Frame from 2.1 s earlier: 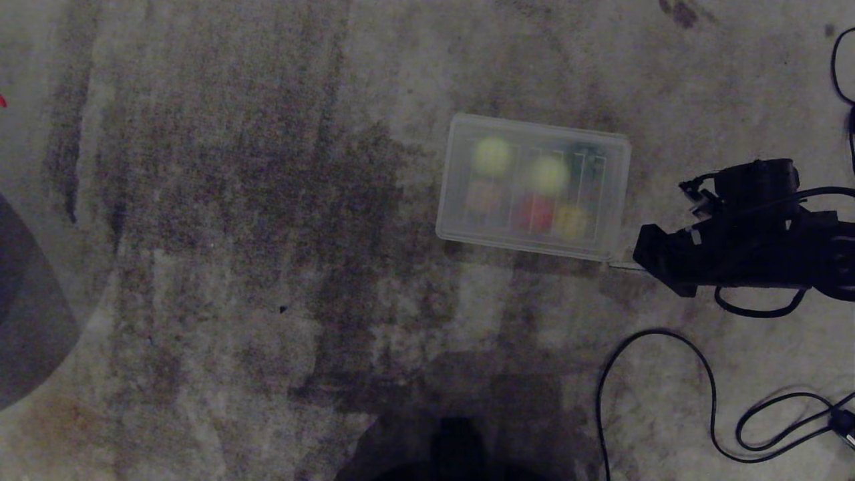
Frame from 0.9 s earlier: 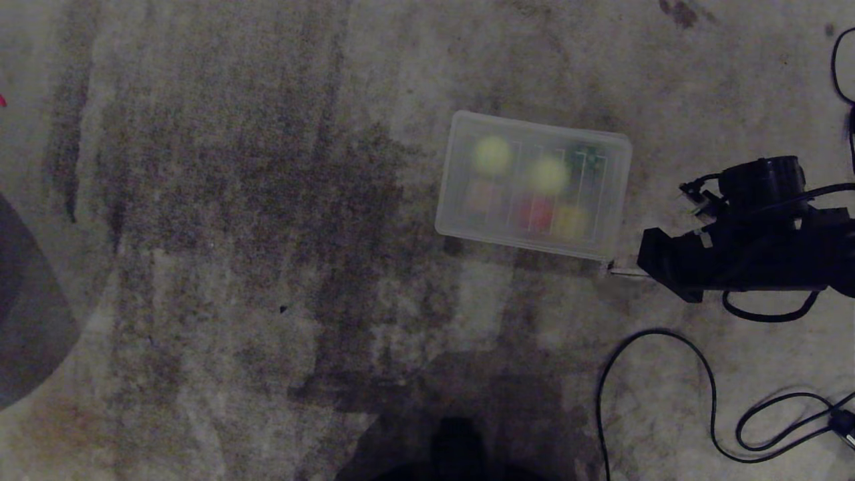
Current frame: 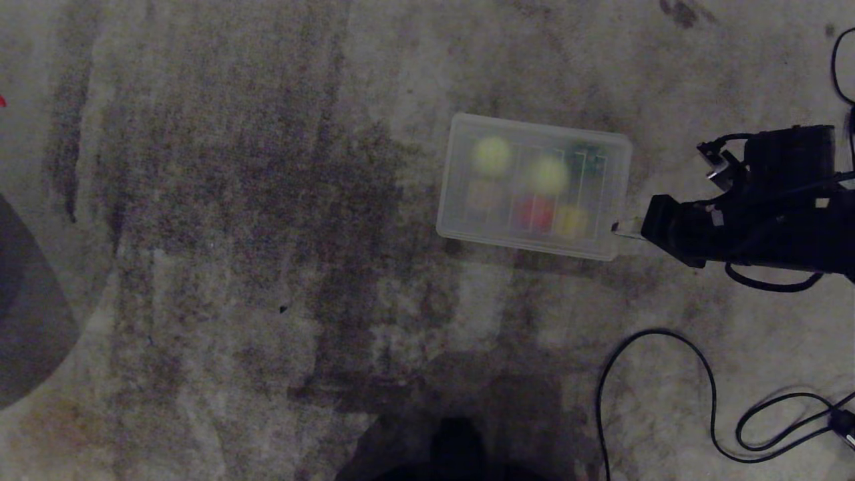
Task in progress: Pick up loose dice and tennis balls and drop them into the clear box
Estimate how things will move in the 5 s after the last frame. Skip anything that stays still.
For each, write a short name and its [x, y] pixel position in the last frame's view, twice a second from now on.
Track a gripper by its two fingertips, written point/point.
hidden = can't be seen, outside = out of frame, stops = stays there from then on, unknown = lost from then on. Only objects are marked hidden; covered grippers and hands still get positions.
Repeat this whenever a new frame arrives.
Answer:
yellow tennis ball: [492, 156] [491, 156] [493, 158] [504, 160] [517, 159] [502, 162] stops
robot's right gripper: [619, 236]/[620, 236] [598, 232]/[599, 233] [609, 235]/[610, 235] [619, 232]/[619, 232] [613, 223]/[614, 223] [596, 218]/[597, 219] [616, 220]/[617, 221] [725, 327]/[726, 327] outside outside outside

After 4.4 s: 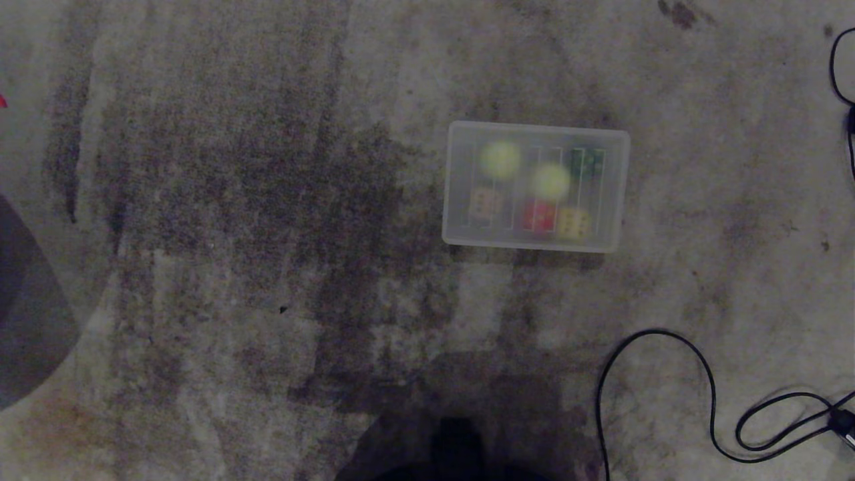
clear plastic lid: [537, 187] [536, 188] [536, 188] [529, 200] [519, 218] [510, 237] [504, 254] [501, 272] [497, 290] [494, 309] [493, 328]
clear plastic box: [536, 188] [535, 189] [535, 189] [528, 201] [518, 220] [510, 238] [504, 257] [501, 275] [497, 293] [494, 311] [493, 331]
yellow tennis ball: [501, 160] [501, 161] [501, 161] [497, 174] [490, 196] [484, 217] [480, 238] [478, 257] [475, 277] [473, 297] [472, 316]
yellow tennis ball: [550, 182] [550, 182] [549, 183] [543, 195] [532, 214] [523, 233] [517, 253] [512, 271] [508, 289] [504, 307] [502, 326]
pale pink die: [486, 204] [486, 205] [485, 206] [482, 216] [478, 233] [474, 250] [471, 266] [469, 284] [468, 302] [466, 319] [466, 338]
red die: [538, 216] [538, 217] [537, 218] [532, 227] [523, 243] [516, 259] [511, 276] [507, 293] [504, 311] [501, 329] [499, 347]
yellow die: [573, 223] [573, 224] [572, 224] [565, 233] [553, 249] [543, 264] [535, 281] [531, 298] [526, 315] [522, 333] [520, 351]
green die: [586, 164] [586, 165] [585, 165] [576, 178] [561, 200] [549, 220] [540, 241] [533, 260] [528, 280] [522, 299] [520, 319]

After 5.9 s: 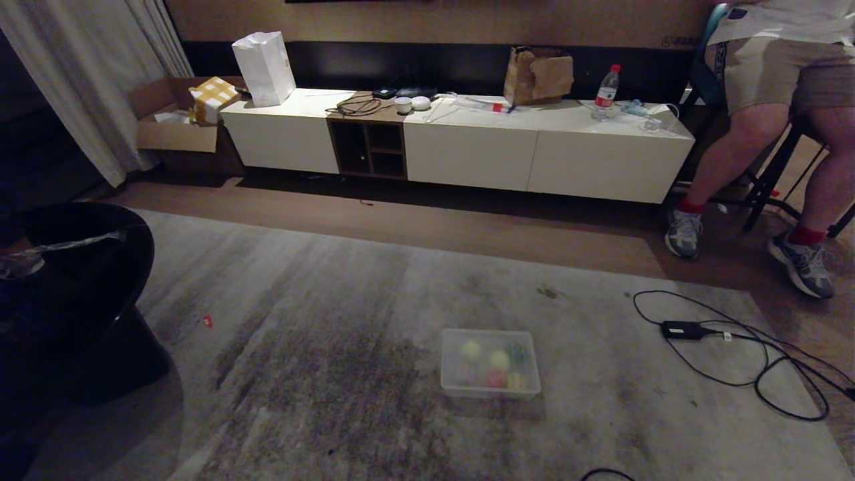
clear plastic lid: [490, 361] [490, 371] [501, 381] [565, 400] [647, 435] [717, 466] hidden hidden hidden hidden hidden
clear plastic box: [490, 365] [490, 375] [501, 385] [564, 405] [644, 440] hidden hidden hidden hidden hidden hidden
yellow tennis ball: [470, 350] [470, 361] [482, 370] [545, 385] [626, 419] hidden hidden hidden hidden hidden hidden
yellow tennis ball: [498, 359] [498, 370] [509, 381] [574, 403] [658, 446] hidden hidden hidden hidden hidden hidden
pale pink die: [465, 370] [465, 381] [476, 390] [537, 404] [613, 438] hidden hidden hidden hidden hidden hidden
red die: [496, 379] [496, 389] [508, 399] [570, 421] [649, 462] hidden hidden hidden hidden hidden hidden
yellow die: [516, 382] [515, 392] [527, 403] [591, 429] hidden hidden hidden hidden hidden hidden hidden
green die: [516, 353] [515, 363] [527, 374] [595, 399] [683, 445] hidden hidden hidden hidden hidden hidden

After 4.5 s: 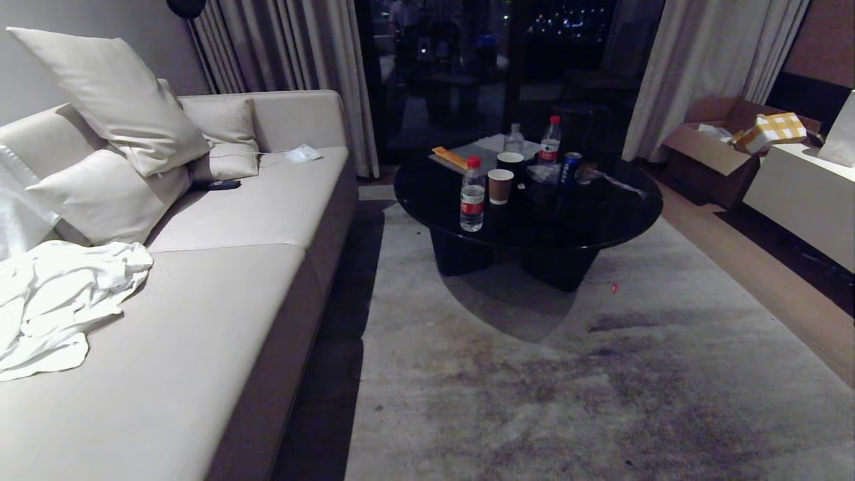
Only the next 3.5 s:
clear plastic lid: hidden hidden [788, 477] [772, 459] [765, 451] stops
clear plastic box: hidden hidden [783, 480] [767, 465] [760, 457] stops

